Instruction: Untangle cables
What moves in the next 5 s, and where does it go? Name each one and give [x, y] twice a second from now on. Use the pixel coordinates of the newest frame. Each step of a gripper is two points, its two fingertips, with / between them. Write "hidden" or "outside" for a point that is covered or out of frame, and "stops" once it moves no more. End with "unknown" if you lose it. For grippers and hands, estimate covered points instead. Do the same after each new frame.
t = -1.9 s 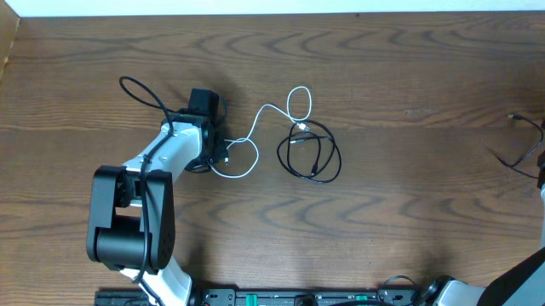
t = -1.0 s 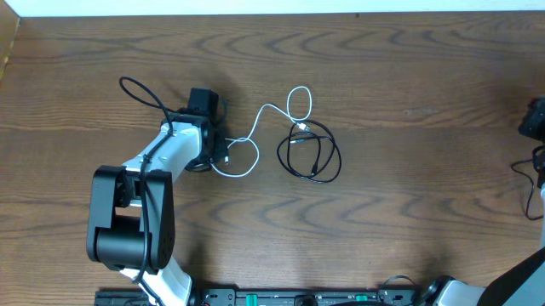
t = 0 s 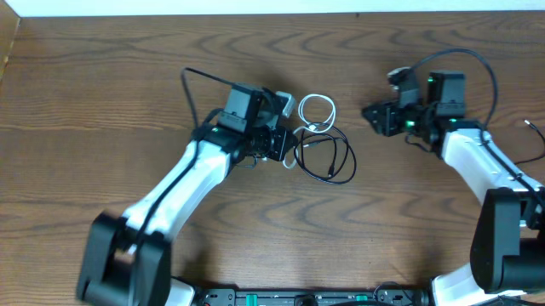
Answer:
white cable: [310, 127] [313, 138] [315, 139] [313, 139] [344, 115] [426, 89] [494, 117] [507, 146] stops
robot's left gripper: [294, 140]/[295, 140] [301, 141]/[302, 142] [301, 141]/[302, 142] [301, 141]/[302, 142] [297, 138]/[307, 144] [294, 138]/[305, 144] [278, 138]/[290, 143] [273, 137]/[284, 142] [271, 137]/[283, 141] [254, 134]/[267, 136] [252, 143]/[266, 145]
robot's right gripper: [362, 111]/[377, 108] [318, 125]/[332, 116] [326, 127]/[344, 126] [327, 129]/[328, 129] [366, 53]/[366, 53] [510, 17]/[510, 17] outside outside [526, 81]/outside [391, 101]/[412, 104] [330, 136]/[345, 132]

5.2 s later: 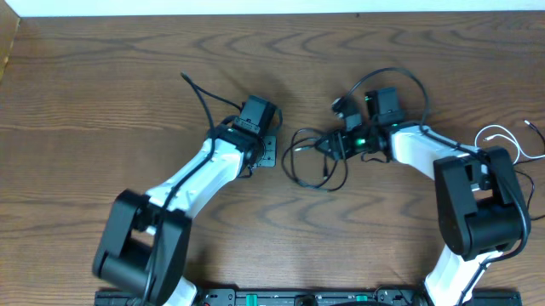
coiled black cable: [315, 159] [302, 173] [312, 156] [430, 100] [489, 88] [510, 104] [519, 119] [519, 124] stops
robot's left gripper: [252, 152]/[265, 154] [266, 161]/[278, 162] [266, 161]/[279, 162] [266, 161]/[279, 162] [266, 161]/[279, 162] [266, 161]/[279, 162] [266, 161]/[279, 162] [266, 161]/[279, 162] [219, 155]/[247, 149] [193, 191]/[223, 180] [189, 189]/[221, 180]
robot's right gripper: [314, 148]/[327, 143] [312, 156]/[313, 156] [324, 112]/[324, 112] [460, 29]/[460, 29] [543, 44]/[543, 44] outside outside [517, 82]/[537, 98] [409, 102]/[441, 108] [389, 147]/[425, 155] [392, 149]/[430, 157]

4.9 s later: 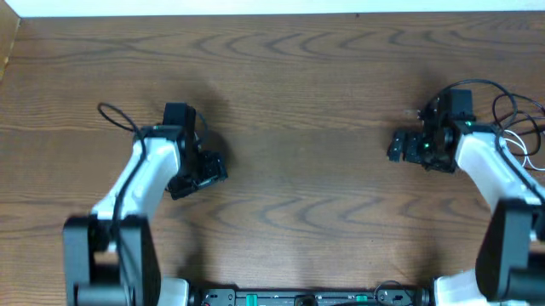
robot's left gripper: [190, 189]/[221, 179] [175, 188]/[215, 178] stops
robot's right gripper: [390, 151]/[427, 160] [401, 151]/[442, 157] [401, 154]/[443, 160] [401, 155]/[443, 160] [403, 151]/[445, 156] [403, 142]/[451, 137] [401, 162]/[449, 156] [394, 176]/[440, 170] stops

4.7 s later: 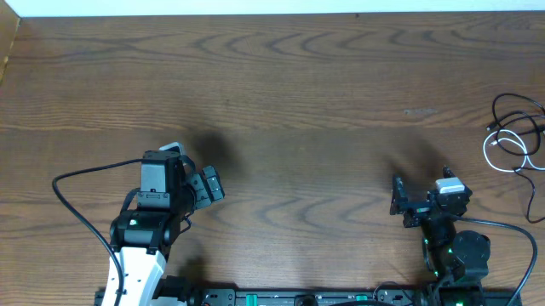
robot's left gripper: [175, 188]/[215, 177] [175, 188]/[215, 177] [169, 185]/[210, 174] [155, 173]/[197, 165] [144, 164]/[191, 162] [148, 174]/[193, 173] [148, 174]/[193, 173] [166, 171]/[211, 176] [159, 172]/[205, 174] [161, 174]/[205, 173] [167, 172]/[211, 174]

